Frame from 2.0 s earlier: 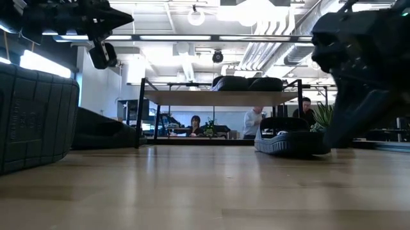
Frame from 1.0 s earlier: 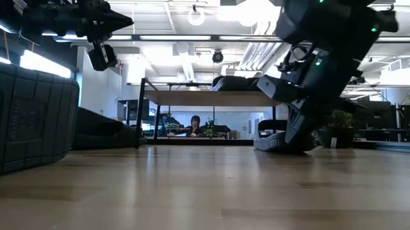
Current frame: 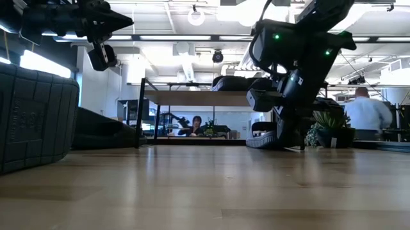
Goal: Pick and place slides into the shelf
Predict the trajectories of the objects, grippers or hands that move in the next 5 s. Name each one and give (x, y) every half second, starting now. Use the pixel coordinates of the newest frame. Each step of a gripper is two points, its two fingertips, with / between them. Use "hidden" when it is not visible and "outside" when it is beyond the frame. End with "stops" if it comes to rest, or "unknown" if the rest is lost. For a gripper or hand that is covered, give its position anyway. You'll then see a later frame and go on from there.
black slide sandal: (35, 118) (35, 118) (35, 118) (35, 118) (35, 118) (35, 118) (35, 118) (35, 118) (37, 117) (48, 104) (76, 52)
robot's left gripper: (133, 21)/(133, 21) (133, 21)/(133, 21) outside outside outside outside outside outside (12, 94)/outside (18, 105)/(16, 108) (70, 32)/(70, 32)
robot's right gripper: (279, 138)/(279, 138) (278, 138)/(278, 138) (258, 105)/(258, 105) (242, 46)/(242, 46) (242, 47)/(242, 47) (246, 52)/(246, 52) (247, 53)/(247, 53) (252, 60)/(252, 60) (255, 64)/(255, 64) (257, 67)/(257, 67) (260, 69)/(260, 69)

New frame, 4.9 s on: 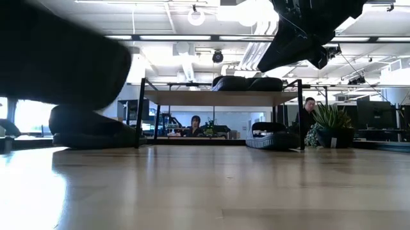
black slide sandal: (58, 60) (150, 19) (170, 38) (202, 55) (217, 57) (226, 53) (236, 49) (236, 50) (239, 55) (240, 57) (236, 66)
robot's left gripper: (54, 51)/(54, 51) (134, 5)/(134, 5) (158, 42)/(158, 42) (194, 73)/(194, 73) (204, 74)/(204, 74) (213, 71)/(213, 71) (222, 66)/(222, 66) (220, 66)/(220, 66) (220, 69)/(220, 69) (223, 70)/(223, 70) (226, 70)/(226, 70)
robot's right gripper: (259, 70)/(259, 70) (287, 34)/(287, 34) outside (372, 23)/(372, 23) outside (293, 13)/(303, 36) (260, 17)/(274, 48) (257, 6)/(271, 39) (260, 11)/(274, 43) (248, 17)/(262, 47) (246, 36)/(259, 59)

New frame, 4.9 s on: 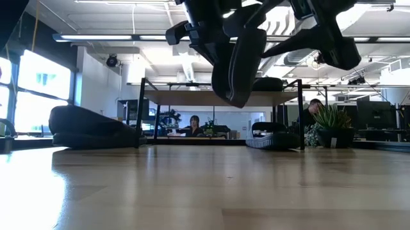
black slide sandal: (240, 61) (223, 87) (207, 113) (200, 132) (200, 135) (199, 135) (199, 135) (201, 135) (203, 135) (207, 135) (202, 135)
robot's left gripper: (226, 70)/(226, 70) (223, 73)/(227, 73) (198, 84)/(208, 84) (167, 74)/(172, 78) (131, 75)/(131, 78) (137, 93)/(141, 82) (149, 123)/(156, 114) (166, 128)/(172, 118) (175, 131)/(181, 120) (182, 124)/(189, 112) (177, 129)/(184, 117)
robot's right gripper: (244, 32)/(259, 58) (254, 50)/(258, 57) (268, 66)/(268, 66) (298, 83)/(298, 83) (279, 80)/(294, 96) (258, 101)/(272, 118) (234, 100)/(247, 123) (250, 104)/(260, 125) (236, 111)/(247, 130) (231, 112)/(241, 131) (208, 124)/(220, 142)

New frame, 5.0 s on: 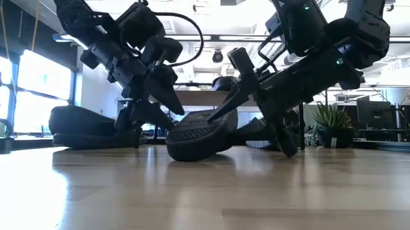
black slide sandal: (202, 135) (201, 133) (233, 99) (262, 66) (261, 70) (252, 98) (245, 112) (238, 124) (233, 127) (230, 129) (225, 136)
robot's left gripper: (177, 129)/(184, 117) (173, 130)/(180, 117) (162, 75)/(164, 53) outside (143, 4)/outside (145, 39)/(145, 19) (149, 75)/(153, 62) (157, 97)/(164, 85) (155, 102)/(162, 90) (151, 117)/(159, 106) (151, 120)/(159, 110)
robot's right gripper: (208, 124)/(220, 142) (204, 120)/(210, 130) (226, 96)/(229, 102) (266, 51)/(269, 54) (285, 61)/(286, 60) (275, 100)/(276, 97) (260, 113)/(261, 106) (251, 125)/(252, 120) (251, 127)/(250, 125) (249, 127)/(246, 127) (255, 78)/(250, 84)

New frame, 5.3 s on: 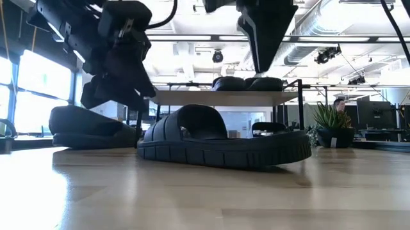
black slide sandal: (222, 141) (222, 141) (222, 141) (229, 141) (239, 140) (249, 139) (259, 138) (264, 139) stops
robot's left gripper: (148, 110)/(155, 99) (105, 111)/(109, 98) (118, 156)/(125, 149) (156, 152)/(165, 145) (206, 141)/(216, 134) (207, 150)/(218, 144) (198, 157)/(209, 149) (201, 153)/(213, 146) stops
robot's right gripper: (265, 74)/(262, 75) (267, 77)/(267, 77) (287, 126)/(287, 126) (296, 139)/(296, 139) (307, 154)/(307, 154) (318, 161)/(318, 161) (295, 158)/(295, 158) (282, 154)/(282, 154) (311, 129)/(311, 129) (370, 42)/(370, 42) (315, 117)/(315, 117)

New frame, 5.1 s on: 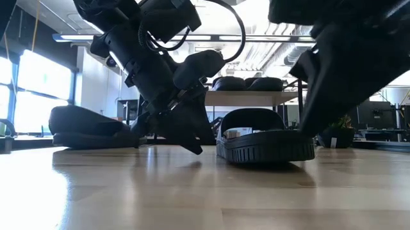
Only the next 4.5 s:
black slide sandal: (264, 139) (256, 138) (248, 137) (243, 137) (240, 137) (238, 137) stops
robot's left gripper: (203, 152)/(215, 146) (205, 151)/(216, 145) (208, 149)/(219, 143) (208, 147)/(218, 143) (211, 143)/(220, 139) (213, 137)/(221, 133) (212, 133)/(221, 130) (203, 137)/(211, 135) (203, 137)/(211, 135) (205, 140)/(214, 137)
robot's right gripper: (307, 135)/(307, 135) (283, 142)/(283, 142) (262, 143)/(262, 143) (251, 141)/(251, 141) (251, 141)/(251, 141) (250, 138)/(250, 138) (253, 137)/(253, 137) (259, 135)/(259, 135) (293, 91)/(293, 91) (315, 111)/(315, 111)

